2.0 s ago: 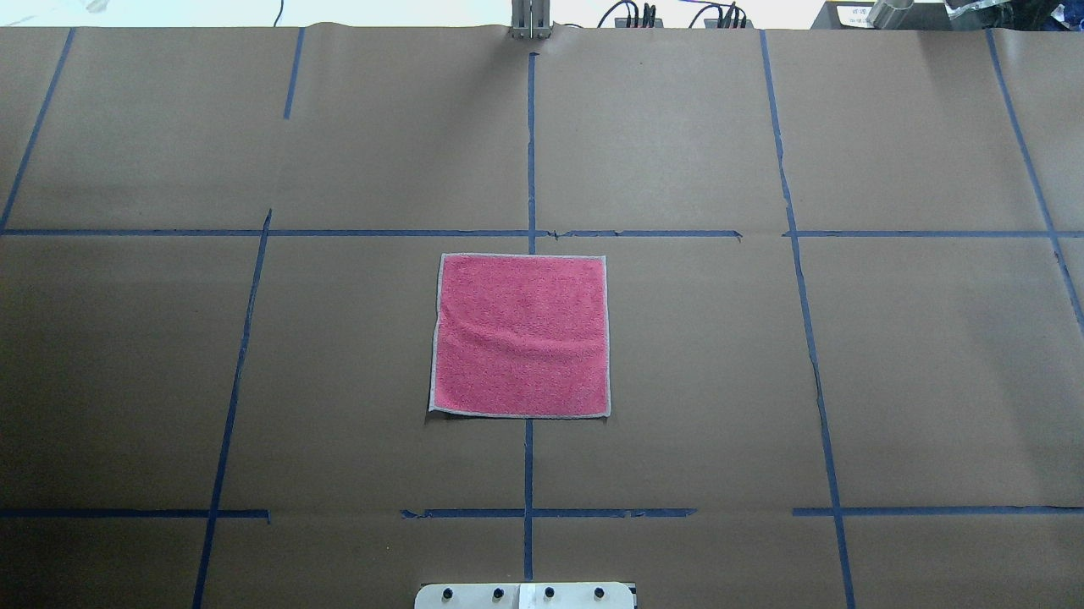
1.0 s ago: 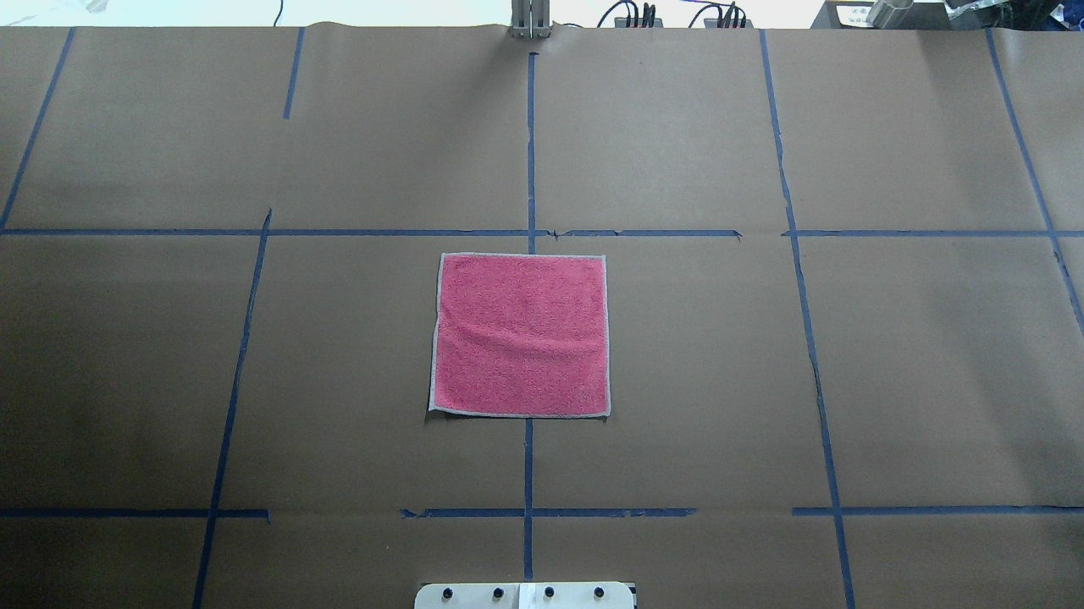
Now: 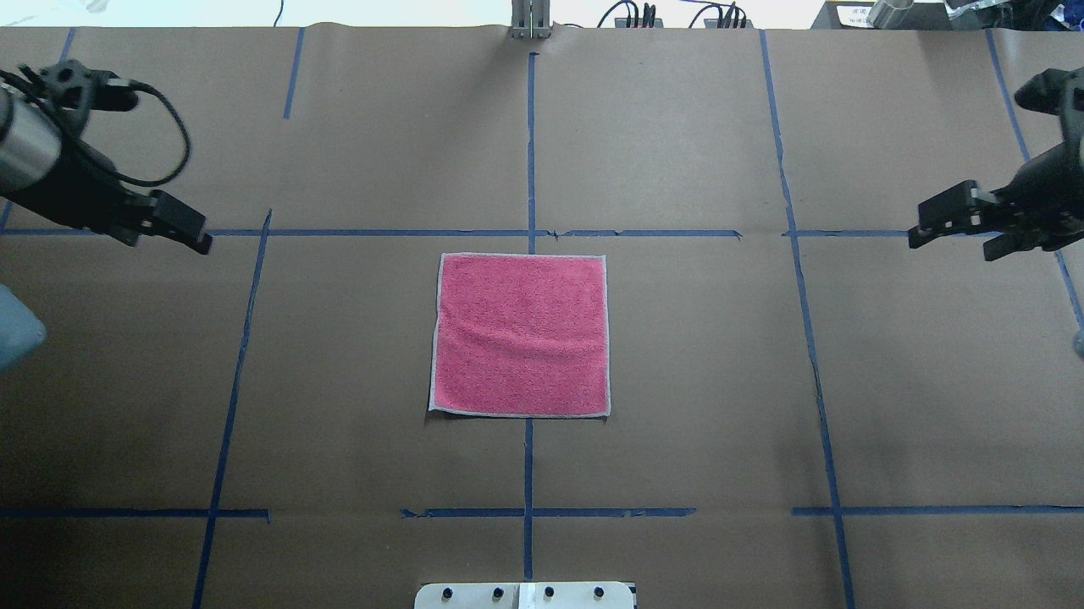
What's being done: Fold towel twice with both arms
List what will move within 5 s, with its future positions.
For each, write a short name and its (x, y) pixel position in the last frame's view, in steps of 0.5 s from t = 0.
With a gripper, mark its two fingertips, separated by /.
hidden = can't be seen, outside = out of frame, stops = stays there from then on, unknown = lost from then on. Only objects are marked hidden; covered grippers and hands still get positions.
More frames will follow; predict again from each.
robot's left gripper: (162, 250)/(230, 256) (316, 353)/(386, 351) (373, 421)/(442, 414) (406, 420)/(467, 407) (427, 417)/(458, 410) (443, 413)/(444, 413) stops
robot's right gripper: (894, 249)/(965, 261) (757, 311)/(828, 327) (659, 359)/(728, 374) (636, 367)/(704, 380) (634, 370)/(702, 383) (633, 373)/(701, 387) (604, 387)/(663, 415) (592, 394)/(630, 423) (591, 398)/(620, 422) (600, 407)/(605, 411) (599, 401)/(600, 402)

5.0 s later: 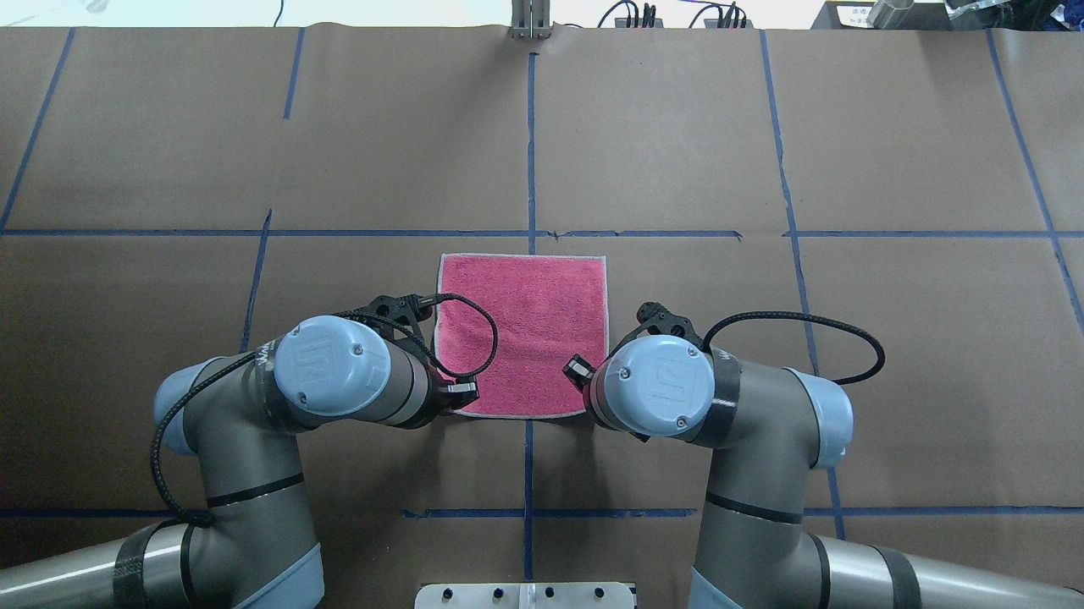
robot's left gripper: (449, 408)/(449, 408) (449, 398)/(450, 398) (453, 380)/(453, 380) (455, 340)/(456, 339) (462, 316)/(463, 316) (431, 277)/(468, 267) (413, 271)/(475, 255) (418, 339)/(481, 328) (433, 367)/(491, 353) (440, 362)/(483, 348) (434, 358)/(474, 345)
robot's right gripper: (599, 401)/(600, 402) (608, 400)/(608, 401) (619, 394)/(619, 395) (622, 354)/(622, 354) (618, 319)/(618, 320) (617, 272)/(639, 287) (635, 225)/(691, 250) (724, 206)/(789, 218) (810, 198)/(875, 199) (819, 197)/(884, 197) (820, 197)/(885, 197)

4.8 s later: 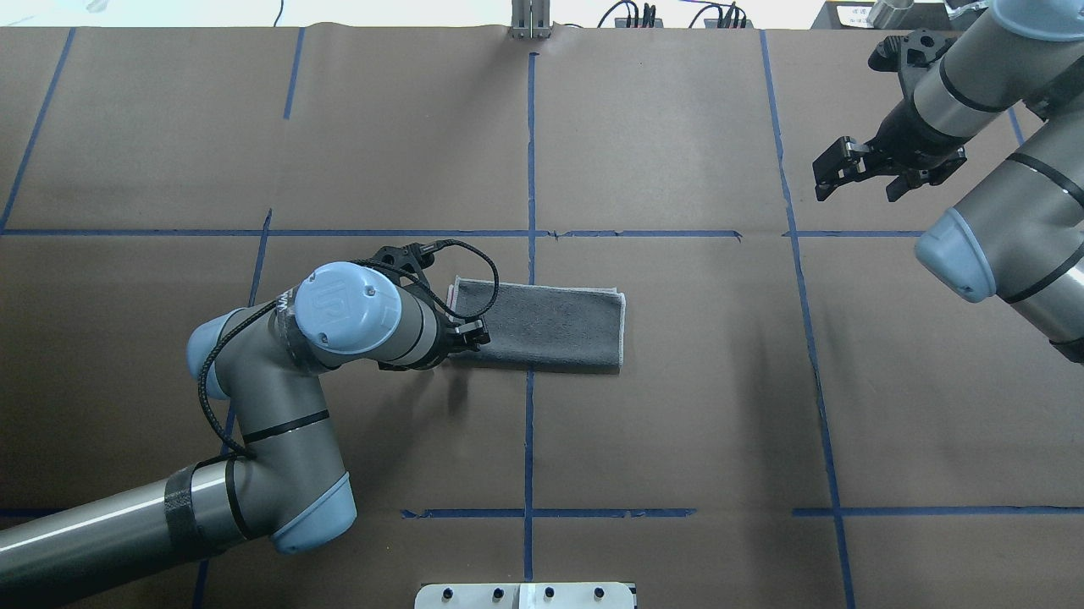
pink and grey towel: (534, 325) (534, 325) (534, 325) (549, 326) (569, 326) (592, 326) stops
robot's left gripper: (436, 359)/(477, 346) (436, 357)/(469, 346) (454, 349)/(455, 348) (496, 328)/(497, 328) (581, 307)/(581, 307) (624, 323)/(624, 323) (641, 338)/(645, 337) (590, 308)/(643, 299) (426, 228)/(491, 235) (205, 174)/(264, 195) outside/(8, 193)
robot's right gripper: (820, 197)/(885, 197) (820, 196)/(886, 196) (821, 197)/(887, 197) (826, 200)/(892, 200) (836, 211)/(901, 211) (841, 216)/(906, 216) (842, 216)/(907, 217) (845, 211)/(911, 211) (921, 191)/(987, 185) outside outside

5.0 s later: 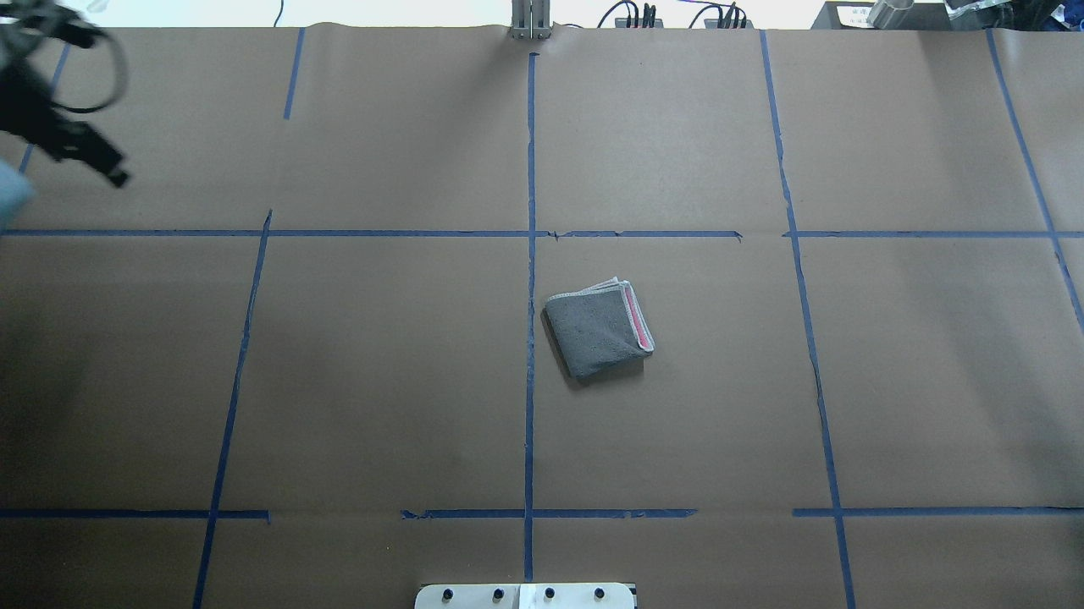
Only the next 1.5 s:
robot's left gripper: outside/(8, 193) outside outside outside

